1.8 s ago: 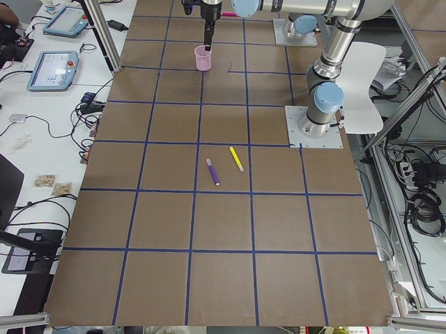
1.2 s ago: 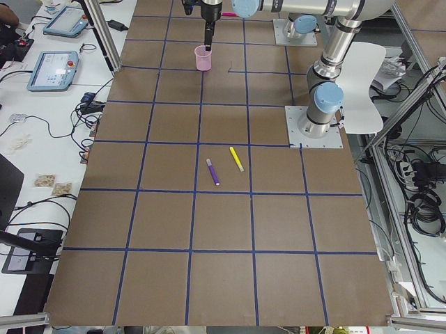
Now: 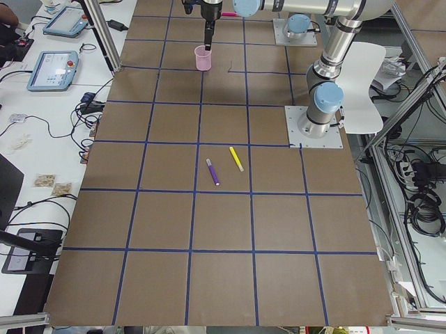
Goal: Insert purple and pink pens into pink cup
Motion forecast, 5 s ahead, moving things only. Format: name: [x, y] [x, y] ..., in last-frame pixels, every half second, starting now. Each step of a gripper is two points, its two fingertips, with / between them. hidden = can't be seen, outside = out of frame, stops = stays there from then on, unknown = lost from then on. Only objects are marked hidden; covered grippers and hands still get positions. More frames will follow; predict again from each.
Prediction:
pink pen: [229, 14] [229, 14] [229, 14] [229, 14] hidden hidden hidden hidden [188, 24] [190, 33] [193, 42]
robot's left gripper: [208, 51]/[210, 38] [208, 51]/[210, 38] [208, 51]/[210, 37] [208, 51]/[210, 38] [207, 53]/[209, 39] [201, 68]/[207, 54] [202, 100]/[214, 86] [205, 133]/[222, 120] [205, 161]/[224, 153] [206, 176]/[225, 169] [206, 183]/[224, 177]
robot's right gripper: outside [215, 3]/outside [223, 15]/[223, 7] [225, 18]/[225, 10] [226, 17]/[226, 14] [222, 12]/[222, 10] [202, 6]/[201, 5] [188, 9]/[187, 7] [183, 25]/[182, 23] [185, 34]/[184, 32] [188, 41]/[188, 40]

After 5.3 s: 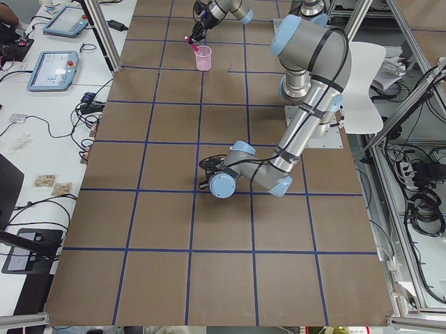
purple pen: hidden hidden hidden hidden [203, 120] [202, 83] [207, 50] [204, 50] [200, 52] [200, 54] [201, 57]
pink pen: [194, 47] [197, 50] [200, 54] [201, 56] [201, 56] hidden [201, 56] stops
robot's left gripper: [209, 182]/[220, 179] [212, 181]/[216, 179] [210, 176]/[212, 175] [203, 152]/[205, 152] [204, 108]/[205, 107] [208, 71]/[209, 70] [213, 48]/[213, 46] [217, 33]/[216, 31] [213, 34]/[212, 33] [213, 38]/[210, 36] [215, 38]/[202, 27]
robot's right gripper: [189, 46]/[189, 44] [193, 49]/[193, 47] [193, 47]/[192, 39] [180, 17]/[181, 9] outside outside outside stops

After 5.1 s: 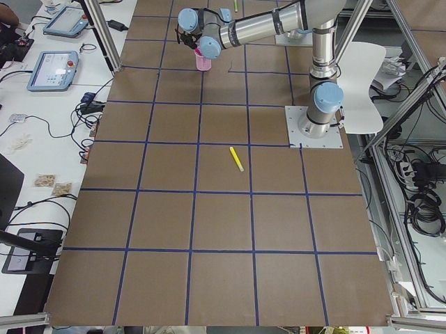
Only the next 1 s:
robot's left gripper: [214, 37]/[200, 26] [205, 40]/[194, 24] [208, 64]/[206, 50]

